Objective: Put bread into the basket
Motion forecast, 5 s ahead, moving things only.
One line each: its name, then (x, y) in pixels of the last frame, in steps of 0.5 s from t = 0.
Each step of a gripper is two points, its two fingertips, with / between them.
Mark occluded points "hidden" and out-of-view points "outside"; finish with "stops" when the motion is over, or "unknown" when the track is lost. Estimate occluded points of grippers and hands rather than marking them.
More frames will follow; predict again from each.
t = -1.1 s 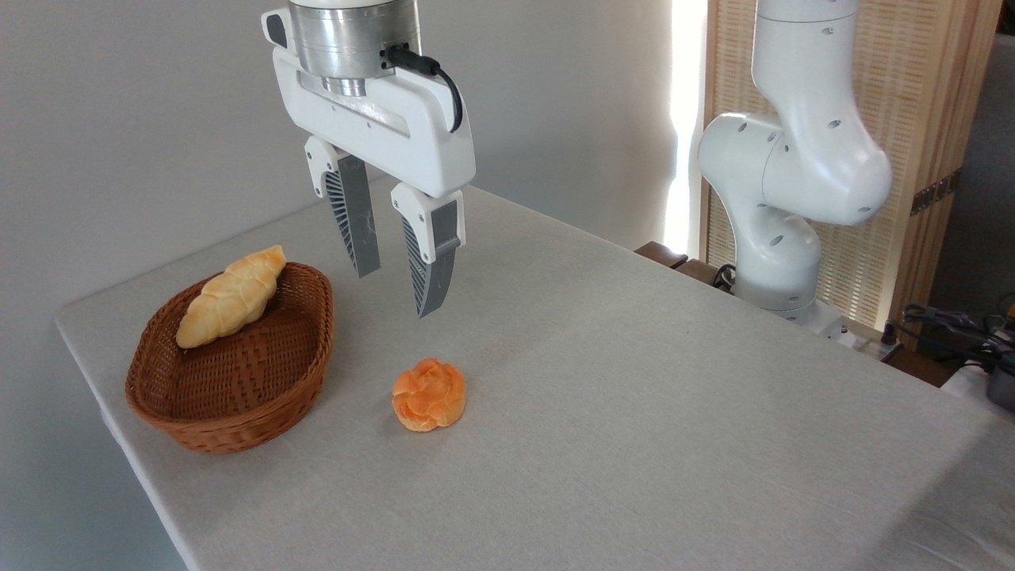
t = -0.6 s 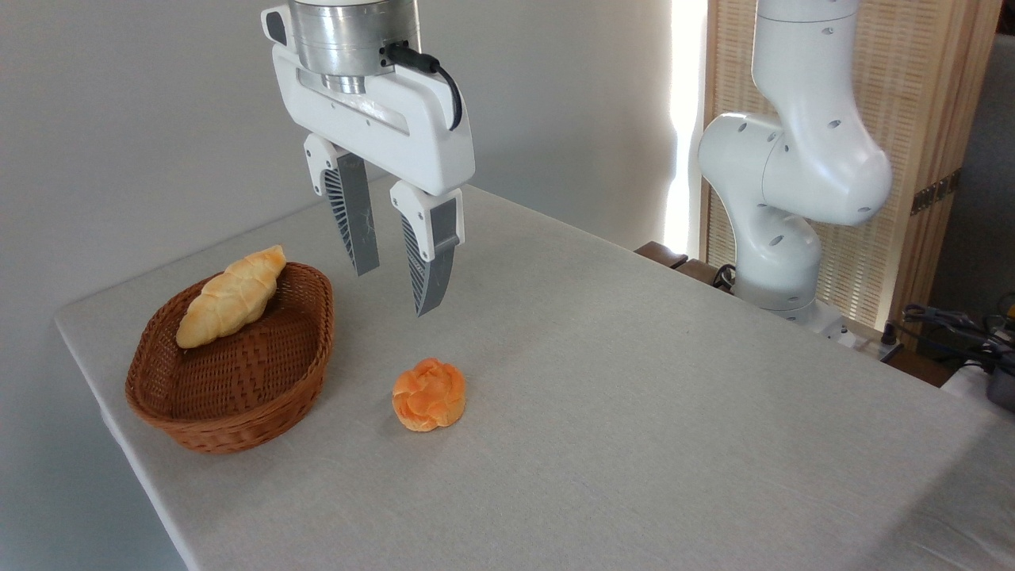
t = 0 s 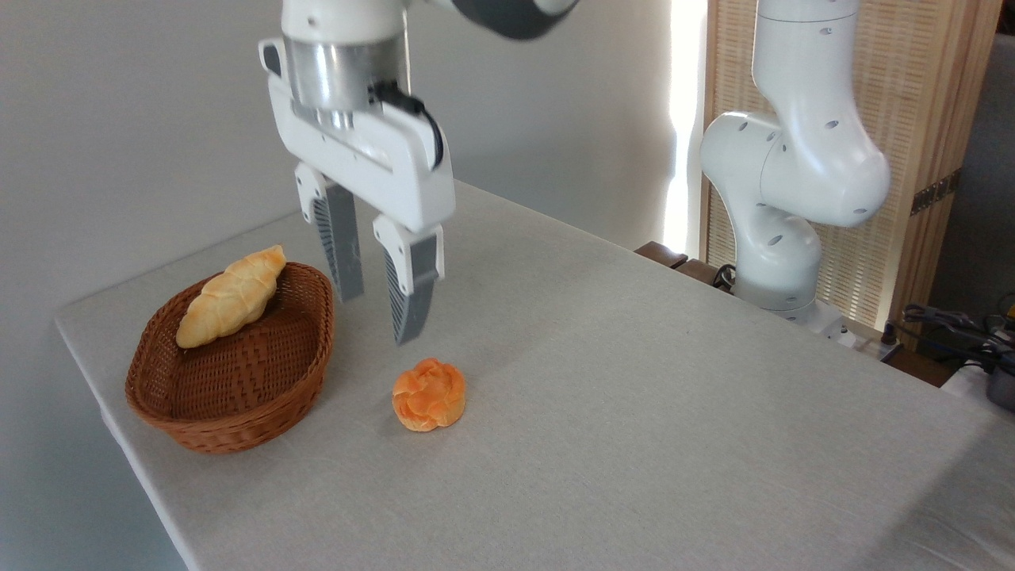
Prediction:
round orange bread roll: (428, 395) (428, 395) (428, 394) (427, 394) (426, 391) (351, 356) (260, 324) (246, 341) (250, 354) (260, 366) (260, 366)
robot gripper: (352, 297)/(408, 339) (390, 322)/(431, 365) (402, 344)/(431, 381) (414, 367)/(431, 398) (418, 376)/(427, 396) (345, 342)/(351, 356) (256, 308)/(262, 321) (242, 326)/(246, 340) (270, 304)/(288, 332) (309, 271)/(346, 316) (351, 257)/(400, 298)

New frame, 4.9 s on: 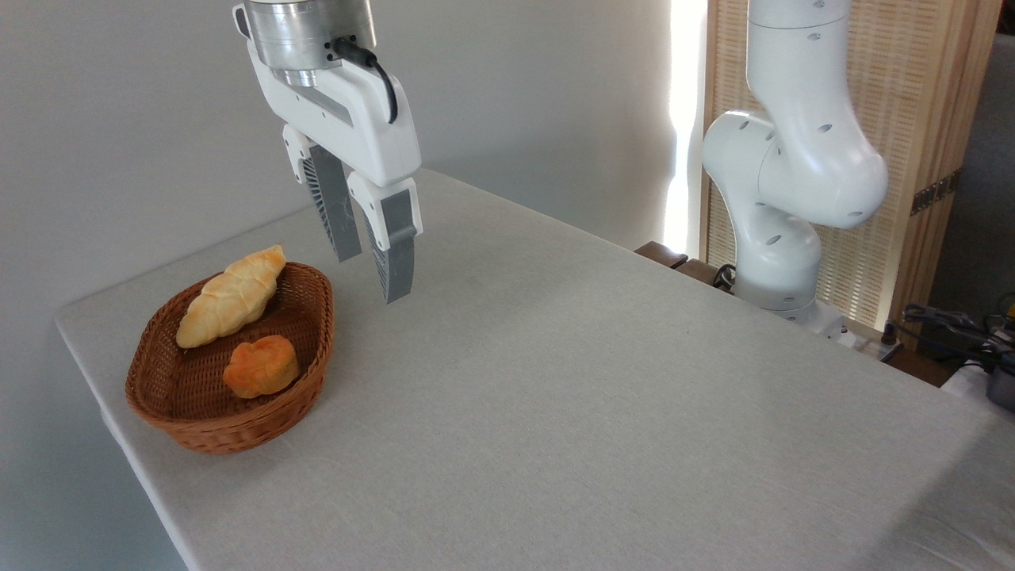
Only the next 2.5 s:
robot gripper: (349, 257)/(398, 298) (358, 259)/(409, 300) (370, 257)/(422, 298) (373, 259)/(425, 300) (380, 265)/(431, 305) (387, 271)/(438, 311)

